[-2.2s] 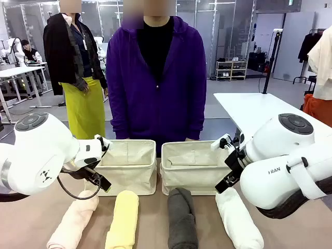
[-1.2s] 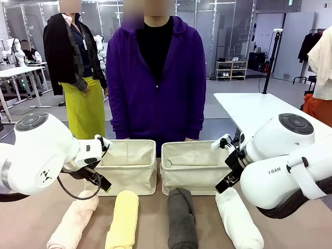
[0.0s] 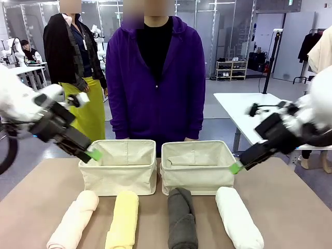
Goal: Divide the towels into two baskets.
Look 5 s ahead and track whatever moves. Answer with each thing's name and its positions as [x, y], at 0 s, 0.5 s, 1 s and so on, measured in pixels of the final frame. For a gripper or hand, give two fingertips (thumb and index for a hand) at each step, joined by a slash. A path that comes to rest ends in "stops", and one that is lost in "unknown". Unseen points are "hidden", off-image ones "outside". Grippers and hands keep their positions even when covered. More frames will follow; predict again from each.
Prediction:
hand on the left: [130, 150]/[126, 158] [130, 150]/[126, 158] [131, 150]/[126, 158] [132, 150]/[127, 157] [137, 149]/[132, 157] [141, 149]/[137, 157] [141, 149]/[137, 157] [137, 148]/[132, 155] [134, 147]/[129, 155] stops
hand on the right: [184, 150]/[188, 158] [184, 150]/[188, 158] [184, 150]/[189, 158] [185, 149]/[189, 157] [192, 128]/[197, 137] [193, 130]/[199, 140] [194, 130]/[200, 142] [191, 129]/[197, 141] [187, 128]/[194, 140] stops
robot's left gripper: [101, 158]/[91, 160] [28, 140]/[35, 155] outside outside stops
robot's right gripper: [245, 169]/[232, 171] [304, 159]/[312, 142] outside outside outside outside outside outside [305, 176]/[297, 158] [269, 191]/[250, 180] [254, 205]/[233, 196]

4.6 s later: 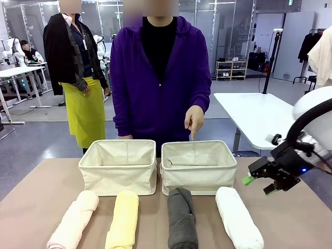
rolled white towel: [239, 219] [239, 219] [237, 219] [235, 220] [246, 211] [257, 201] [264, 195] [251, 179] [222, 149] [204, 143] [193, 148]
hand on the right: [186, 128]/[192, 141] [186, 129]/[192, 141] [186, 129]/[192, 141] [185, 130]/[191, 142] [186, 130]/[191, 142] [186, 130]/[192, 142] [186, 130]/[192, 142] [186, 130]/[192, 142] [186, 130]/[192, 142] [186, 130]/[192, 142] [186, 135]/[191, 145]
robot's right gripper: [265, 193]/[246, 183] [252, 208]/[231, 199] [243, 220]/[222, 214] [233, 223]/[222, 220] [238, 220]/[229, 219] [258, 198]/[253, 203] [255, 195]/[250, 202] [245, 182]/[243, 189] [211, 148]/[215, 154] [198, 144]/[201, 149] [187, 148]/[190, 155]

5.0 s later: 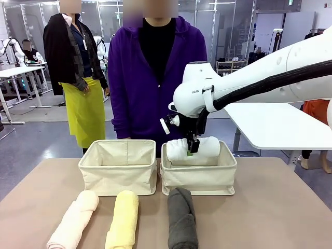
rolled white towel: [193, 148] [190, 163] [190, 167] stops
hand on the left: [131, 149]/[127, 157] [132, 150]/[127, 158] [132, 150]/[128, 158] [132, 150]/[128, 158] [132, 150]/[127, 158] [131, 150]/[127, 158] [131, 150]/[126, 158] [133, 147]/[128, 154] [133, 136]/[127, 144] [128, 129]/[121, 138] [125, 131]/[118, 142]
hand on the right: [186, 135]/[191, 145] [187, 146]/[192, 155] [188, 149]/[192, 157] [187, 149]/[192, 157] [187, 149]/[191, 157] [186, 148]/[191, 157] [186, 148]/[190, 156] [187, 148]/[192, 156] [195, 148]/[199, 156] [203, 149]/[207, 157] [202, 149]/[206, 157]
robot's right gripper: [187, 148]/[190, 155] [186, 143]/[190, 155] [187, 142]/[192, 154] [186, 143]/[191, 155] [186, 143]/[191, 155] [194, 139]/[194, 149] [257, 149]/[257, 146] [331, 171]/outside outside stops

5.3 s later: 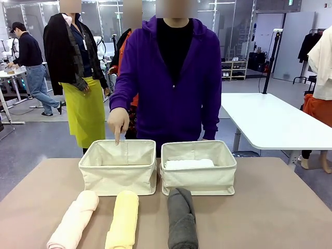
rolled pale pink towel: [73, 222] [73, 222] [73, 222] [73, 222] [73, 222] [73, 222] [73, 222] [73, 222] [74, 222] [74, 218] [67, 199]
hand on the left: [123, 132]/[117, 145] [119, 132]/[114, 144] [117, 134]/[113, 146] [117, 134]/[113, 147] [117, 134]/[113, 146] [118, 134]/[114, 146] [118, 134]/[114, 146] [118, 134]/[114, 146] stops
hand on the right: [201, 150]/[205, 158] [189, 150]/[193, 158] [187, 149]/[191, 157] stops
robot's left gripper: outside [25, 144]/[13, 160] [24, 168]/[5, 165] [40, 185]/[26, 175] [41, 184]/[28, 174] [62, 196]/[47, 186] [74, 211]/[53, 204] [80, 223]/[59, 218] [84, 231]/[68, 228] [81, 229]/[76, 228] [70, 206]/[61, 201]

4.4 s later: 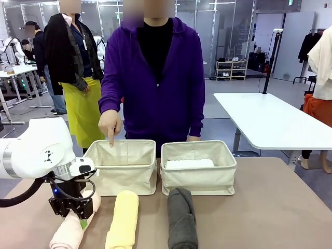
rolled pale pink towel: [75, 222] [69, 203] [62, 184] [67, 185] [83, 168] [102, 149] [113, 145] [115, 147] [117, 151] [117, 157] [118, 162]
hand on the left: [116, 134]/[112, 147] [116, 134]/[112, 147] [116, 134]/[112, 147] [118, 135]/[114, 148] [119, 136]/[114, 148] [121, 135]/[116, 147] [126, 137]/[120, 147] [128, 145]/[123, 153] [129, 149]/[124, 156] stops
robot's left gripper: [82, 229]/[74, 228] [77, 213]/[67, 209] [63, 193]/[63, 184] [67, 194]/[72, 184] [75, 176]/[80, 167] [99, 155]/[104, 148] [113, 150]/[116, 144] [112, 153]/[116, 143] [114, 154]/[120, 142] stops

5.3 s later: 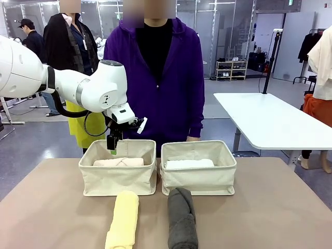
hand on the left: [129, 150]/[124, 158] [130, 150]/[125, 158] [131, 150]/[126, 158] [132, 150]/[128, 158] [137, 149]/[132, 157] [142, 148]/[137, 156] [143, 147]/[138, 156] [138, 147]/[133, 155] [133, 147]/[128, 155] [130, 148]/[126, 155] [129, 148]/[125, 156]
hand on the right: [186, 148]/[190, 156] [186, 148]/[191, 156] [187, 148]/[191, 156] [188, 147]/[192, 156] [192, 141]/[197, 151] [196, 135]/[203, 146] [198, 130]/[205, 143] [196, 129]/[203, 143] [194, 129]/[202, 142] [192, 128]/[200, 142] [191, 129]/[199, 142]
robot's left gripper: [115, 154]/[121, 140] [112, 152]/[116, 140] [77, 143]/[85, 142] [21, 150]/[29, 156] outside stops
robot's right gripper: outside outside outside outside outside outside outside outside outside [299, 200]/[292, 179] [259, 187]/[241, 171]

